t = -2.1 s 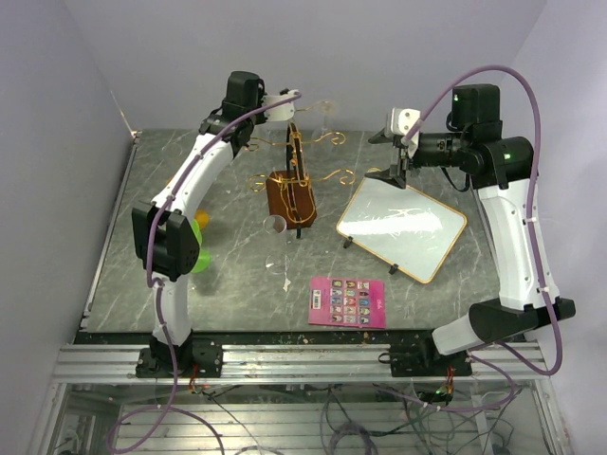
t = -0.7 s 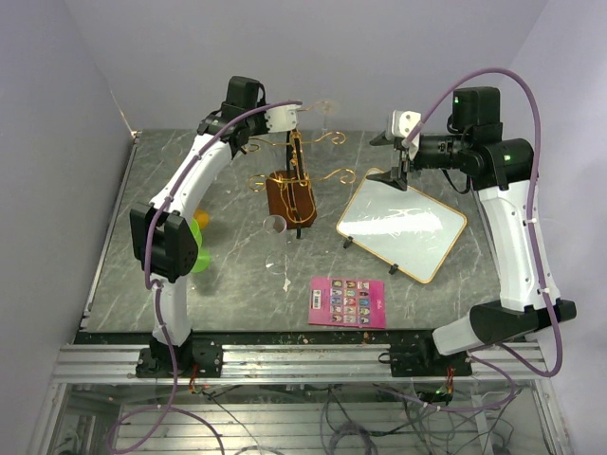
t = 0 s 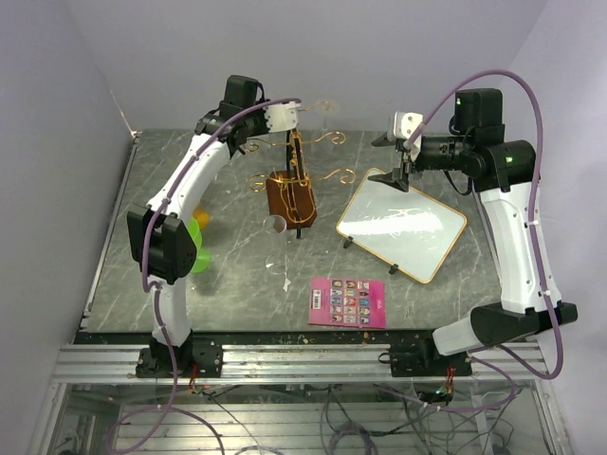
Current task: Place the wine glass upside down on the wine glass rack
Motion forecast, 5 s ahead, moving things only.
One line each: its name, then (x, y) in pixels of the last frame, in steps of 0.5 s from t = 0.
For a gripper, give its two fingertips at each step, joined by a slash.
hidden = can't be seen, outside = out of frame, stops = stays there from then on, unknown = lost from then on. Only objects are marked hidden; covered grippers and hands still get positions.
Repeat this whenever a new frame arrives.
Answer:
clear wine glass: (171, 160) (171, 160) hidden (171, 160) (171, 160) (171, 160) (171, 160) (171, 160) (170, 154) (169, 99) (196, 63)
robot's left gripper: (249, 113)/(252, 123) (244, 104)/(251, 127) (219, 97)/(234, 127) (168, 113)/(203, 133) (134, 134)/(169, 135) (149, 144)/(169, 145) (158, 149)/(168, 149) (166, 150)/(169, 150) (164, 141)/(164, 141) (147, 84)/(147, 84) (165, 53)/(165, 53)
robot's right gripper: (368, 177)/(371, 145) (370, 178)/(373, 146) (370, 178)/(373, 146) (373, 164)/(385, 132) (377, 162)/(394, 131) (377, 162)/(394, 131) (378, 162)/(395, 132) (378, 164)/(395, 134) (379, 164)/(396, 134) (386, 151)/(407, 123) (385, 134)/(406, 113)

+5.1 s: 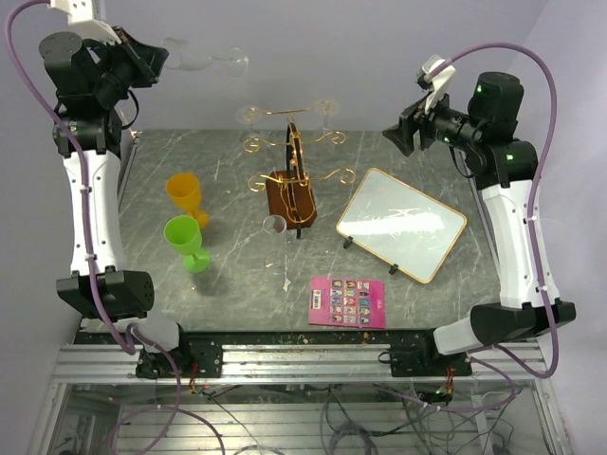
clear wine glass: (201, 59) (275, 83) (313, 99) (320, 104) (324, 106) (327, 109) (346, 106) (378, 107) (395, 131) (390, 160) (363, 165)
robot's left gripper: (169, 51)/(169, 51) (255, 71)/(255, 71) (278, 82)/(278, 82) (285, 86)/(285, 86) (288, 88)/(288, 88) (292, 93)/(293, 94) (281, 96)/(297, 109) (258, 100)/(285, 124) (246, 100)/(275, 125) (231, 95)/(263, 118) (223, 93)/(256, 115)
robot's right gripper: (384, 131)/(403, 112) (358, 136)/(369, 128) (352, 130)/(361, 124) (354, 125)/(361, 123) (357, 121)/(361, 121) (362, 119)/(363, 119) (384, 115)/(385, 115) (433, 97)/(434, 96) (456, 101)/(458, 99) (426, 117)/(427, 115) (378, 125)/(379, 123)

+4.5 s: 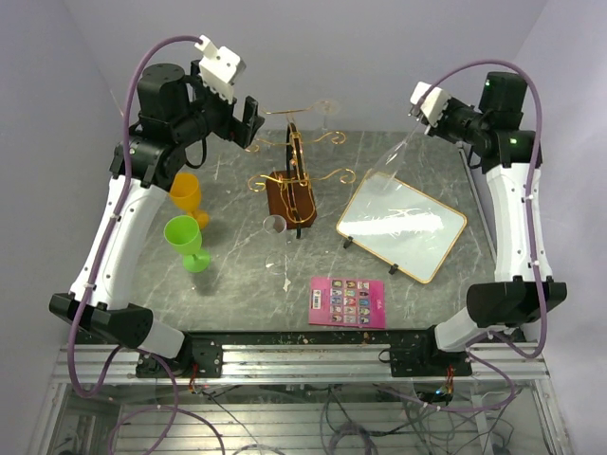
clear wine glass: (392, 159) (365, 165) (342, 170) (332, 167) (329, 165) (331, 165) stops
robot's left gripper: (231, 95)/(263, 118) (223, 93)/(256, 115) (218, 93)/(252, 115) (216, 94)/(250, 115) (215, 94)/(249, 115) (215, 94)/(249, 115) (215, 94)/(249, 115) (215, 96)/(249, 117) (215, 97)/(248, 119) (215, 97)/(248, 119) (214, 105)/(247, 127)
robot's right gripper: (428, 116)/(429, 114) (380, 124)/(381, 123) (348, 132)/(348, 130) (336, 125)/(336, 123) (335, 124)/(334, 122) (340, 120)/(340, 118) (343, 126)/(343, 125) (344, 127)/(344, 125) (338, 133)/(337, 131) (339, 145)/(338, 140) (344, 151)/(343, 131)

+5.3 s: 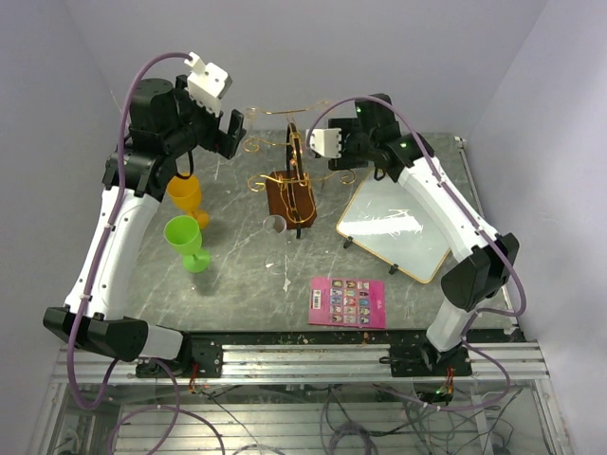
clear wine glass: (275, 244) (275, 244) (275, 244) (275, 244) (275, 244) (275, 244) (275, 244) (275, 244) (275, 244) (278, 245) (289, 249)
robot's left gripper: (212, 108)/(245, 130) (203, 119)/(236, 140) (140, 131)/(177, 135) (188, 154)/(214, 165) (258, 215)/(266, 237) (285, 233)/(284, 250) (286, 233)/(284, 249) (280, 232)/(277, 249) (279, 232)/(277, 247) (278, 241)/(277, 245) (279, 250)/(279, 250)
robot's right gripper: (347, 153)/(348, 129) (380, 146)/(391, 119) (382, 153)/(400, 128) (378, 154)/(396, 128) (377, 158)/(394, 132) (377, 163)/(394, 138) (377, 165)/(393, 139) (376, 168)/(391, 143) (376, 168)/(391, 143) (377, 170)/(392, 145) (371, 171)/(385, 146)

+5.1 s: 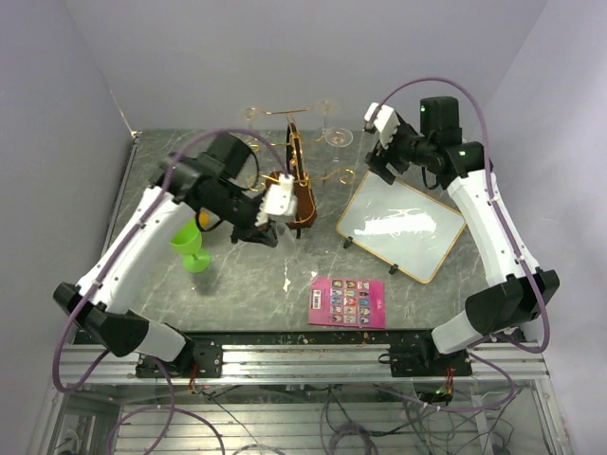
clear wine glass: (290, 249) (290, 190) (288, 131) (286, 112) (286, 110) (286, 110) (295, 109) (308, 106) (299, 111) (279, 138) (260, 163)
robot's left gripper: (277, 244)/(277, 244) (258, 195)/(258, 195) (257, 124)/(257, 124) (256, 113)/(256, 113) (257, 111)/(257, 111) (257, 110)/(257, 110) (257, 115)/(261, 119) (228, 115)/(252, 139) (157, 107)/(198, 116) (116, 109)/(154, 101) (113, 101)/(151, 93)
robot's right gripper: (370, 168)/(384, 142) (374, 143)/(391, 120) (365, 120)/(377, 107) (341, 125)/(350, 117) (334, 124)/(337, 122) (326, 125)/(328, 124) (331, 122)/(332, 122) (365, 107)/(367, 106) (353, 91)/(355, 90) (289, 118)/(291, 116) (266, 143)/(267, 141)

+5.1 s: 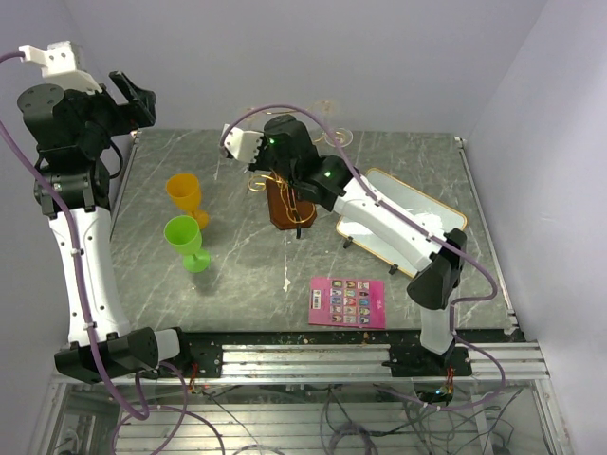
robot's left gripper: (114, 99)/(152, 93) (120, 101)/(157, 96) (122, 102)/(159, 97) (124, 102)/(161, 98) (125, 104)/(162, 100) (127, 105)/(163, 102) stops
robot's right gripper: (269, 142)/(269, 140) (275, 142)/(275, 140) (273, 145)/(273, 143) (269, 137)/(269, 135) (260, 135)/(260, 134) (257, 143)/(258, 141) (264, 145)/(264, 143) (265, 144)/(265, 142) (260, 136)/(260, 134) stops

